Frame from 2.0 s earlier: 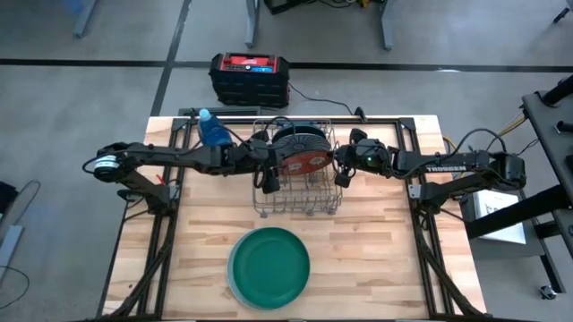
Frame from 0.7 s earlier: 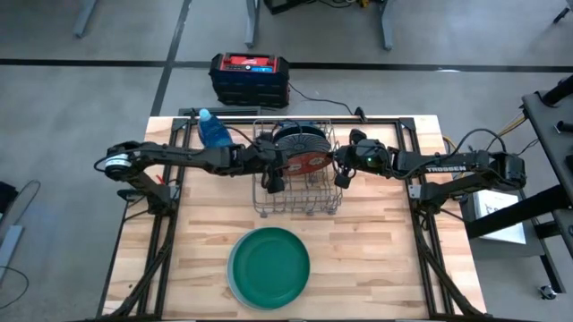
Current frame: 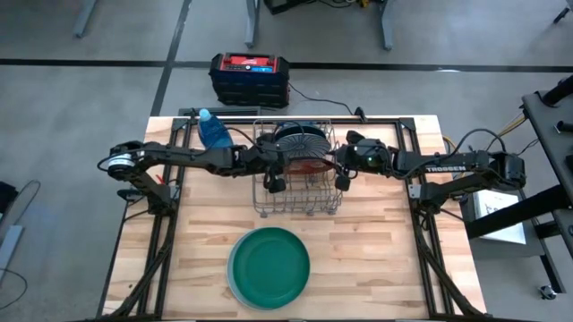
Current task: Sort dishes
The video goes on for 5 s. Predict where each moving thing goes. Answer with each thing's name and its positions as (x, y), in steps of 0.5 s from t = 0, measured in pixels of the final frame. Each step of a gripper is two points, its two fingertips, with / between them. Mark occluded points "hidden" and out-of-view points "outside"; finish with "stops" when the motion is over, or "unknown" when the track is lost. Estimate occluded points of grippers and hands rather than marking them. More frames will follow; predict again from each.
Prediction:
robot's left gripper: (289, 162)/(289, 163) (290, 160)/(291, 163) (290, 155)/(292, 163) (288, 151)/(289, 159) (277, 149)/(278, 158) (267, 148)/(269, 156) (259, 148)/(261, 156) (258, 150)/(260, 158) (257, 154)/(260, 162) stops
robot's right gripper: (323, 161)/(325, 154) (323, 157)/(323, 155) (322, 152)/(322, 152) (322, 150)/(322, 150) (323, 150)/(323, 150) (323, 154)/(323, 154) (325, 151)/(325, 151) (324, 154)/(324, 154) (321, 159)/(321, 159) stops

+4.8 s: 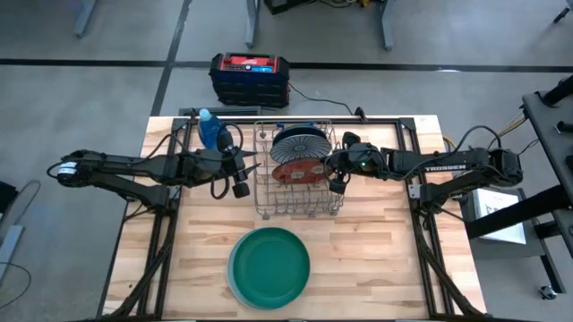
robot's left gripper: (258, 155)/(260, 163) (259, 156)/(261, 164) (259, 156)/(261, 164) (259, 156)/(261, 164) (259, 157)/(261, 164) (259, 157)/(261, 164) (256, 155)/(259, 162) (256, 153)/(259, 161) (254, 171)/(256, 179) (244, 206)/(243, 214) (233, 236)/(231, 244)
robot's right gripper: (322, 158)/(322, 158) (321, 158)/(321, 158) (321, 158)/(321, 158) (321, 159)/(322, 156) (319, 160)/(322, 153) (318, 160)/(322, 149) (322, 162)/(327, 149) (336, 164)/(342, 150) (354, 169)/(358, 157) (363, 194)/(367, 187) (351, 226)/(355, 219)

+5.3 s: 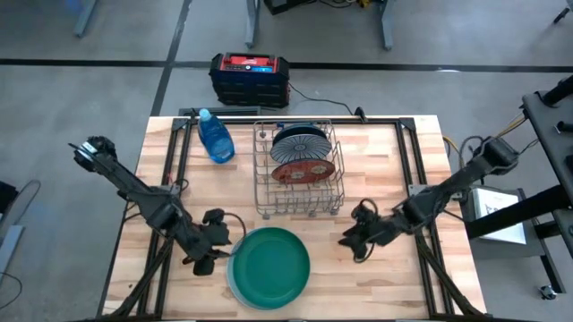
green plate: (270, 267) (270, 267) (270, 267) (268, 268) (275, 278) (281, 278) (298, 214) (305, 167) (291, 136) (278, 136) (273, 140)
light blue plate: (267, 268) (267, 268) (267, 268) (267, 268) (274, 276) stops
robot's left gripper: (230, 246)/(229, 254) (231, 256)/(230, 263) (233, 257)/(232, 263) (233, 258)/(233, 264) (234, 257)/(233, 264) (230, 270)/(228, 277) (222, 269)/(221, 276) (223, 255)/(222, 262) (223, 249)/(223, 257) stops
robot's right gripper: (338, 242)/(342, 235) (315, 258)/(321, 250) (302, 261)/(310, 252) (299, 256)/(303, 252) (298, 247)/(298, 247) (302, 240)/(302, 240) (326, 184)/(326, 184) (325, 148)/(325, 148) (298, 137)/(298, 137) (277, 150)/(277, 150) (271, 158)/(271, 158)

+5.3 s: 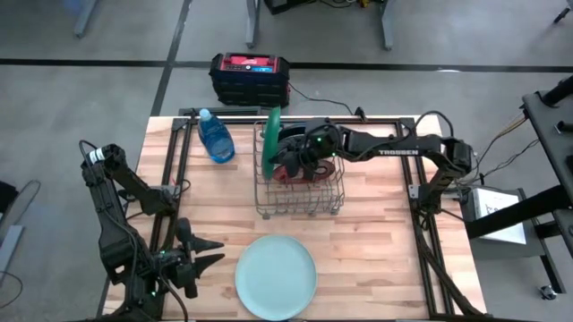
green plate: (270, 143) (267, 150) (264, 158) (262, 162) stops
robot's left gripper: (224, 247)/(224, 254) (224, 247)/(224, 254) (224, 247)/(224, 254) (224, 246)/(224, 253) (221, 219)/(224, 226) (239, 171)/(243, 178) (233, 129)/(237, 134) (236, 132)/(241, 135) (235, 138)/(240, 142) (238, 150)/(243, 153) (239, 153)/(245, 156)
robot's right gripper: (269, 161)/(269, 161) (269, 161)/(269, 162) (270, 161)/(268, 162) (267, 156)/(265, 156) (278, 118)/(279, 114) (326, 96)/(329, 91) (338, 114)/(340, 110) (338, 118)/(341, 113) (337, 121)/(341, 115) stops

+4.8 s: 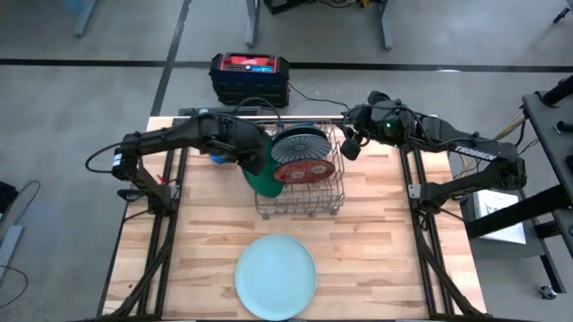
robot's left gripper: (239, 152)/(244, 156) (238, 151)/(246, 156) (237, 150)/(247, 156) (236, 151)/(246, 157) (239, 151)/(249, 157) (241, 152)/(248, 157) (242, 153)/(247, 156) (246, 149)/(251, 152) (247, 144)/(252, 148) (253, 144)/(258, 148) (253, 144)/(257, 148)

